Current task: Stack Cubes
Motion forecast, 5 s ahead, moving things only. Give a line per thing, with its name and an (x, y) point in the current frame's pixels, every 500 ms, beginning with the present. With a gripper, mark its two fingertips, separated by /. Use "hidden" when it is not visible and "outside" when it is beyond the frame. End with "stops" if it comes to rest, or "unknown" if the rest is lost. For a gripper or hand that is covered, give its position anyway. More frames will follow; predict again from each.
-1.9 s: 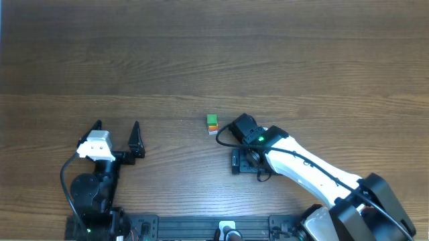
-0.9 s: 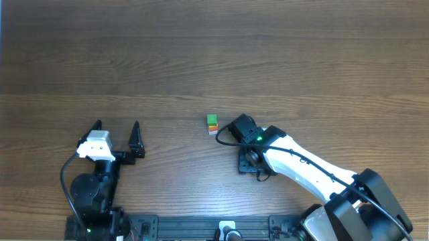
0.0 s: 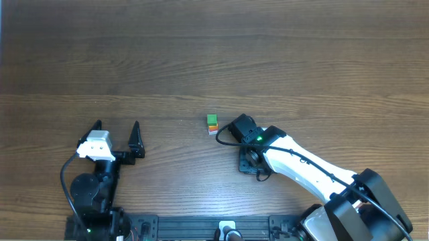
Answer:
robot's right gripper: (251, 166)/(259, 167) (254, 168)/(259, 168) (236, 124)/(241, 124) (215, 113)/(220, 112) (211, 113)/(216, 113) (211, 115)/(216, 114) (211, 115)/(216, 115) (210, 116)/(215, 115) (209, 116)/(214, 115) (209, 116)/(214, 115) (201, 117)/(221, 115)

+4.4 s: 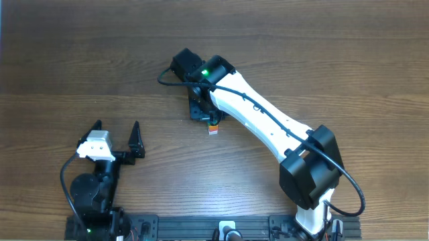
robot's right gripper: (209, 116)/(214, 115) (203, 117)/(219, 115) (193, 116)/(226, 112) (226, 59)/(260, 57) (307, 50)/(349, 56) (304, 92)/(344, 96) (312, 112)/(351, 117) (301, 120)/(336, 124) (299, 122)/(335, 124) (297, 124)/(331, 126) (296, 124)/(331, 126)

